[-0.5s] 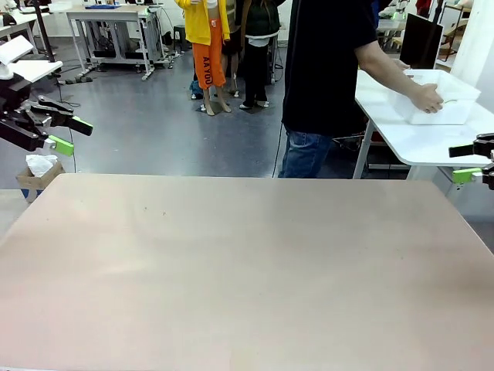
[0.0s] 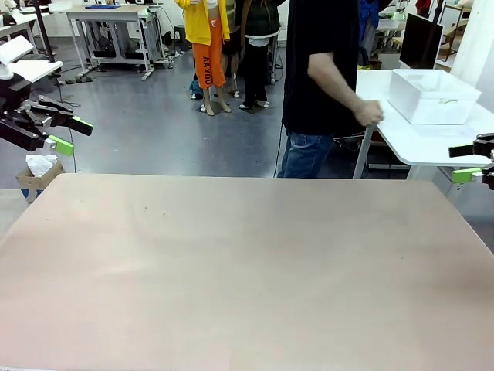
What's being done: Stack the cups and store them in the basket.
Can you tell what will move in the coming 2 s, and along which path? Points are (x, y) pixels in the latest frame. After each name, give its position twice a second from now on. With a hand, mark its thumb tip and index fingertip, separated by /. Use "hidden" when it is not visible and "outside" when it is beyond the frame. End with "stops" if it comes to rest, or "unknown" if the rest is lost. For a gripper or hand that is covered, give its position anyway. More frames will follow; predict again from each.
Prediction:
hand on the right: (382, 114)/(378, 120) (320, 151)/(316, 155) (318, 150)/(314, 153) (316, 148)/(313, 152) (314, 146)/(311, 151)

